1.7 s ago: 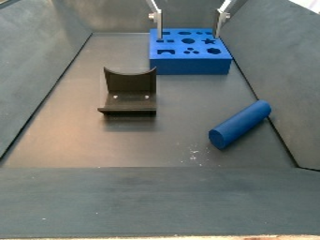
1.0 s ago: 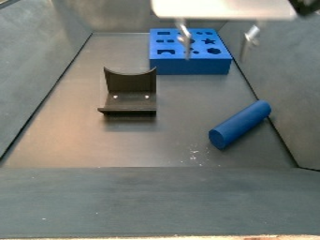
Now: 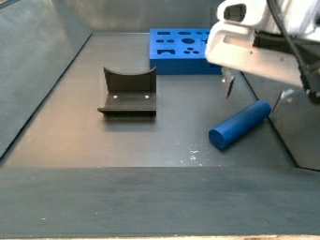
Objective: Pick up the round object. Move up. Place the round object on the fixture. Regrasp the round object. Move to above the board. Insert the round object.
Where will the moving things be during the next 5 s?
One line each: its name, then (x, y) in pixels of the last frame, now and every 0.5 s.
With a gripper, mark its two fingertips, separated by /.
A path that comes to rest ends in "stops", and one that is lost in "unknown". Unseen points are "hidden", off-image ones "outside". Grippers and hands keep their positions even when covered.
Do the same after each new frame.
blue cylinder: (241, 124) (241, 124) (241, 124) (241, 124) (236, 121) (235, 121) (236, 119) (239, 108) (244, 92) (251, 73) (257, 51)
gripper: (229, 100)/(271, 114) (232, 111)/(273, 128) (229, 110)/(265, 127) (223, 110)/(255, 129) (232, 117)/(246, 126) (232, 118)/(247, 126) (232, 118)/(247, 126) (235, 106)/(251, 115) (240, 90)/(257, 99) (246, 72)/(265, 80) (256, 47)/(277, 55)

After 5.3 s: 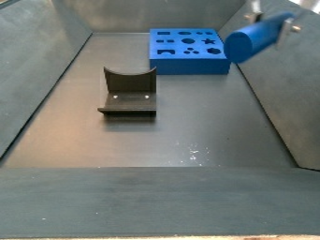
blue cylinder: (259, 38) (241, 29) (222, 20) (199, 16) (177, 24) (158, 26) (140, 28) (129, 37) (129, 55) (129, 73) (128, 73)
gripper: (247, 37)/(269, 43) (223, 28)/(244, 31) (202, 22)/(222, 23) (182, 20)/(201, 21) (162, 22)/(181, 23) (144, 21)/(164, 22) (128, 21)/(147, 22) (120, 33)/(139, 33) (121, 64)/(138, 63) (121, 69)/(137, 68) (110, 67)/(146, 66)

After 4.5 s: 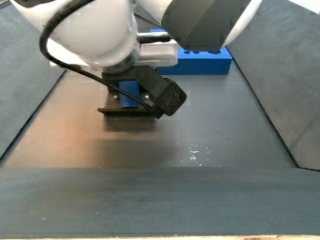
gripper: (121, 69)/(137, 68) (110, 67)/(146, 66) (104, 41)/(144, 41) (99, 12)/(142, 10) outside outside outside outside outside outside outside

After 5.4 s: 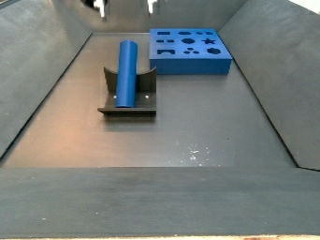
blue cylinder: (127, 74) (127, 74) (127, 64) (126, 50) (122, 25) (118, 6) (140, 1) hidden hidden hidden (177, 2)
gripper: (109, 23)/(149, 20) (112, 50)/(148, 48) (123, 63)/(138, 62) (118, 37)/(134, 35) (112, 6)/(129, 4) outside outside outside outside outside outside

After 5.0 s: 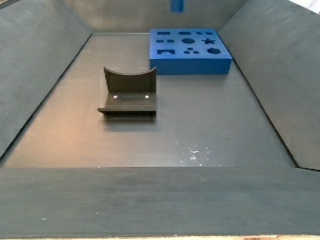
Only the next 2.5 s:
blue cylinder: (177, 2) (189, 11) (189, 15) (191, 17) (192, 21) (190, 27)
gripper: outside outside outside/(196, 0) (188, 1)/(200, 2) (185, 11)/(198, 12) (185, 18)/(197, 19)

